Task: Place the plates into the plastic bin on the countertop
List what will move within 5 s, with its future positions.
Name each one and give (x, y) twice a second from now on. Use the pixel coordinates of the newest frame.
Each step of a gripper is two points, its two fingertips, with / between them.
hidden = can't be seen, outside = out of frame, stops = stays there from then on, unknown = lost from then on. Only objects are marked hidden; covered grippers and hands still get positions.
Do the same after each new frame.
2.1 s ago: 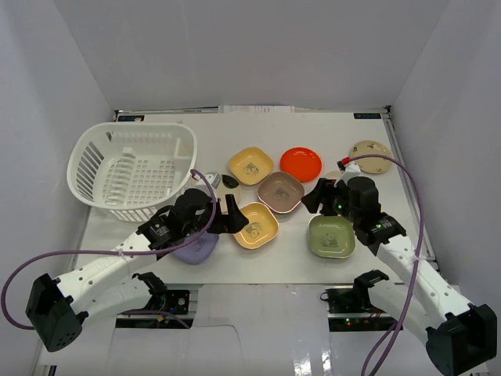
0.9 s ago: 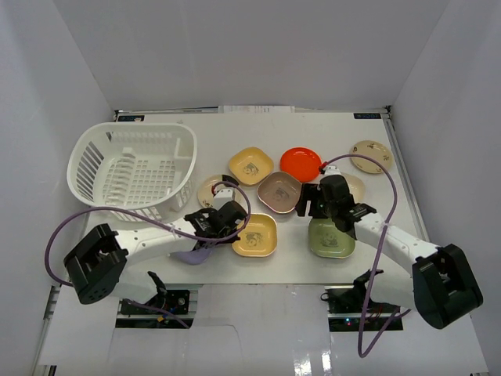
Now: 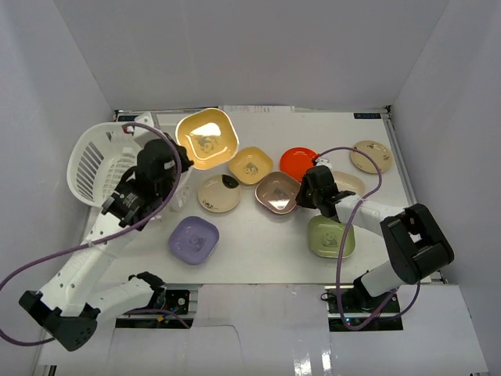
yellow square plate: (207, 139) (140, 144) (147, 175) (149, 183) (149, 184) hidden hidden hidden hidden hidden hidden
brown square plate: (278, 193) (279, 186) (250, 160) (206, 154) (158, 154) (147, 172) (147, 179) (146, 183) (146, 183) (146, 183) hidden
purple square plate: (193, 240) (193, 240) (193, 240) (193, 240) (193, 240) (193, 240) (193, 240) (194, 239) (200, 234) (219, 206) (229, 189)
robot's left gripper: (183, 148)/(183, 148) (121, 154)/(121, 154) (125, 186)/(127, 183) (119, 171)/(138, 151) (115, 120)/(136, 110) (134, 125)/(153, 117) (142, 134)/(160, 126) (157, 151)/(170, 144) (180, 160)/(194, 153) (175, 152)/(192, 152) (190, 193)/(205, 192)
robot's right gripper: (297, 198)/(300, 199) (300, 181)/(300, 181) (282, 155)/(282, 155) (229, 125)/(229, 125) (178, 133)/(178, 133) (158, 161)/(158, 161) (161, 158)/(179, 149) (212, 214)/(229, 207) (217, 229)/(217, 229) (238, 194)/(238, 194) (247, 177)/(247, 177)

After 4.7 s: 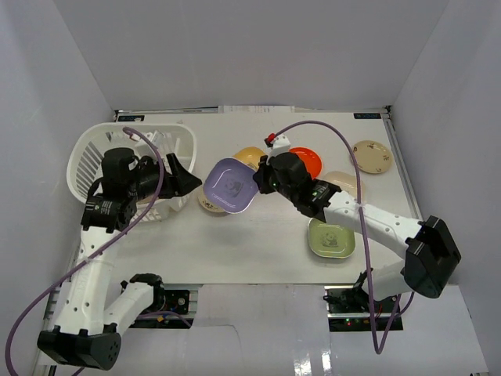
purple square plate: (231, 186) (227, 191) (228, 187) (210, 152) (151, 150) (143, 166) (147, 182) stops
yellow square plate: (250, 165) (250, 165) (250, 165) (250, 165) (250, 165) (250, 165) (250, 165) (250, 165) (255, 169) (255, 174) (252, 187)
robot's left gripper: (186, 181)/(201, 180) (199, 194)/(205, 194) (203, 190)/(203, 190) (188, 158)/(188, 158) (123, 164)/(123, 164) (122, 186)/(126, 180) (128, 170)/(143, 153) (169, 169)/(187, 164) (190, 176)/(207, 175) (231, 186)/(249, 188) (234, 184)/(234, 184)
robot's right gripper: (254, 177)/(254, 177) (245, 180)/(245, 180) (251, 180)/(252, 179) (251, 176)/(271, 168) (262, 203)/(282, 196) (263, 212)/(282, 203) (267, 190)/(282, 190) (262, 175)/(274, 180) (273, 174)/(273, 174) (277, 175)/(277, 175) (273, 194)/(292, 192)

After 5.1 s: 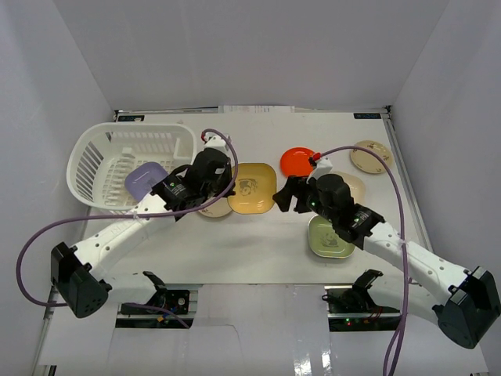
yellow square plate: (252, 188) (162, 132) (138, 163) (146, 179) (147, 181) (147, 181) (147, 181) (147, 181) (147, 181) hidden hidden
green square plate: (331, 236) (331, 236) (331, 236) (330, 236) (303, 228) (267, 220) (260, 218) (240, 203) (160, 161) (142, 168) (146, 180)
robot's left gripper: (232, 182)/(232, 182) (140, 139)/(141, 139) (117, 182)/(119, 179) (121, 178)/(136, 157) (181, 179)/(198, 172) (217, 214)/(234, 212) (234, 220)/(245, 218) (236, 204)/(236, 204) (134, 151)/(134, 151) (123, 185)/(137, 167) (142, 157)/(160, 143)
robot's right gripper: (274, 196)/(294, 193) (298, 222)/(319, 220) (305, 233)/(321, 233) (308, 234)/(311, 234) (283, 233)/(283, 233) (256, 237)/(256, 237) (245, 242)/(245, 242) (242, 245)/(259, 221) (269, 221)/(292, 206) (289, 200)/(313, 195) (341, 171)/(353, 176)

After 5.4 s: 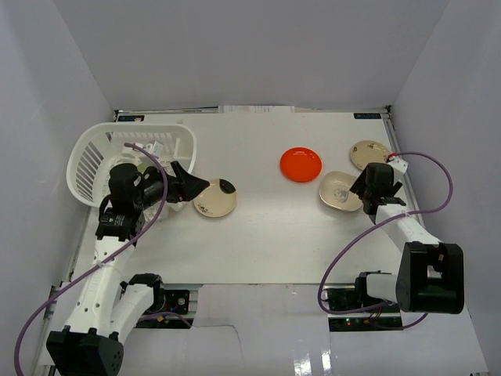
cream square plate: (342, 191) (342, 190) (322, 191) (293, 201) (267, 189) (215, 164) (139, 163) (142, 183) stops
round beige plate with black patch: (215, 197) (215, 197) (215, 197) (215, 197) (215, 197) (215, 197) (215, 197) (217, 198) (222, 199) (247, 184) (240, 178)
robot's left gripper: (192, 182)/(208, 182) (209, 195)/(223, 201) (225, 200)/(239, 206) (252, 203)/(269, 205) (259, 200)/(259, 200) (164, 142)/(164, 141) (119, 178)/(122, 173) (122, 179)/(136, 159) (176, 169)/(190, 162) (220, 187)/(236, 186) (233, 184)/(233, 184)
robot's right gripper: (359, 186)/(376, 196) (362, 201)/(363, 202) (354, 196)/(354, 196) (309, 205)/(309, 205) (296, 208)/(307, 208) (290, 199)/(308, 195) (254, 208)/(273, 203) (234, 200)/(243, 201) (242, 199)/(242, 199) (268, 182)/(268, 182) (274, 183)/(285, 185)

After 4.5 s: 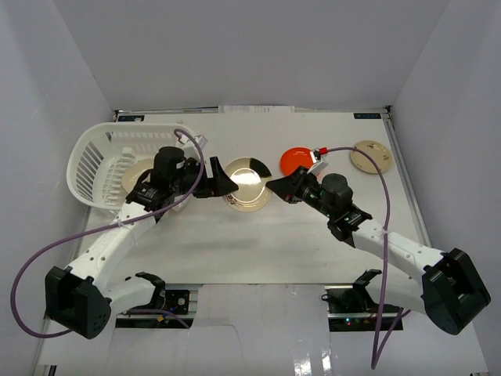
round beige plate with black patch: (247, 184) (240, 178) (212, 157) (147, 158) (142, 175) (144, 179) (144, 179) hidden hidden (144, 179) (144, 179)
round orange plate: (301, 164) (301, 164) (301, 164) (297, 166) (278, 156) (233, 167) (224, 176) (225, 181) (224, 183) (187, 158) (148, 153)
robot's left gripper: (220, 187)/(237, 186) (233, 184)/(233, 184) (204, 162)/(205, 162) (126, 170)/(126, 170) (123, 185)/(134, 163) (153, 162)/(169, 150) (190, 184)/(201, 177) (188, 169)/(199, 165) (213, 185)/(213, 185) (179, 157)/(179, 156) (127, 160)/(127, 159)
robot's right gripper: (268, 183)/(268, 183) (277, 181)/(289, 183) (313, 169)/(324, 177) (313, 170)/(313, 170) (305, 155)/(305, 155) (252, 164)/(252, 164) (239, 174)/(239, 174) (247, 176)/(247, 176) (246, 178)/(246, 178) (311, 152)/(322, 159) (381, 172)/(386, 185)

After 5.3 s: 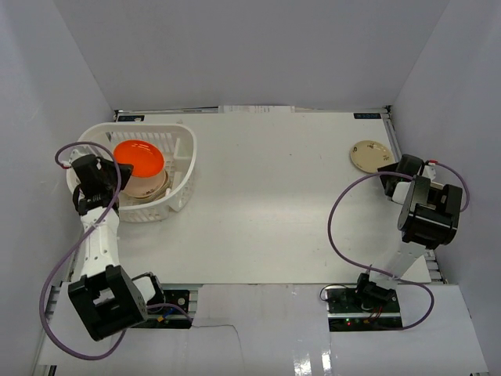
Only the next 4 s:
round orange plate: (139, 158) (141, 176) (143, 179) (146, 177) (146, 177) (146, 177) (146, 177) hidden hidden
round tan patterned plate: (371, 157) (341, 152) (254, 132) (199, 166) (191, 174) (155, 159) (146, 174) stops
robot's left gripper: (129, 167)/(130, 166) (130, 181)/(133, 175) (127, 176)/(140, 157) (151, 176)/(165, 163) (172, 173)/(172, 173) (138, 163)/(139, 162) (121, 183)/(134, 163) (129, 150)/(146, 138) (196, 192)/(206, 201)
robot's right gripper: (382, 170)/(386, 179) (366, 169)/(366, 169) (279, 135)/(279, 135) (221, 159)/(221, 159) (211, 169)/(215, 170) (228, 179)/(240, 176) (240, 191)/(253, 186) (252, 187)/(270, 180) (313, 178)/(339, 175)

